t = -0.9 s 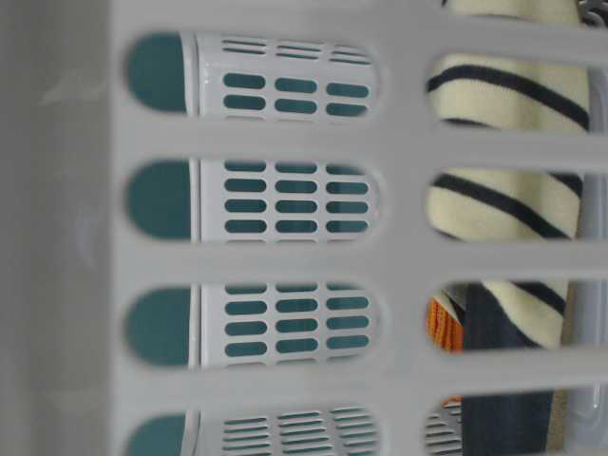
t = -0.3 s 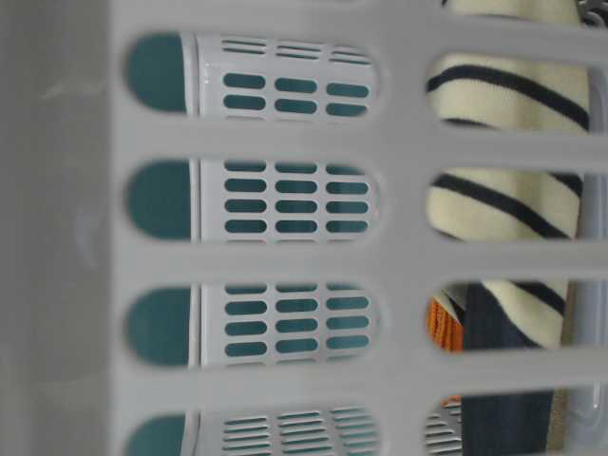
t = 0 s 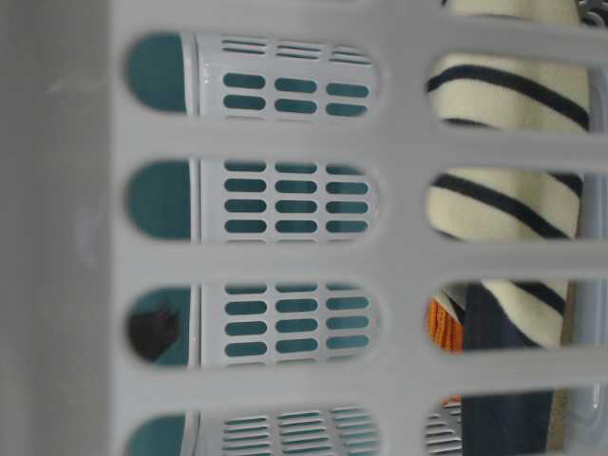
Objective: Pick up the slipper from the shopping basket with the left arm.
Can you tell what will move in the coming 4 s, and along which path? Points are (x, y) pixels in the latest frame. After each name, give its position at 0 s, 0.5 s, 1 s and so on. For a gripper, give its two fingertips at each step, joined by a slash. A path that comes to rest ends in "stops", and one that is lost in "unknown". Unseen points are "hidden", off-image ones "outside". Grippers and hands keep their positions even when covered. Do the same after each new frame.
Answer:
cream and navy striped slipper: (513, 228) (513, 228) (513, 228) (521, 230) (374, 236) (226, 243) (86, 249) (148, 249) (195, 249)
black two-finger gripper: (177, 317)/(177, 333) (270, 175)/(272, 188) (374, 116)/(371, 184) (527, 135)/(540, 179) outside outside outside outside (171, 156)/(169, 179)

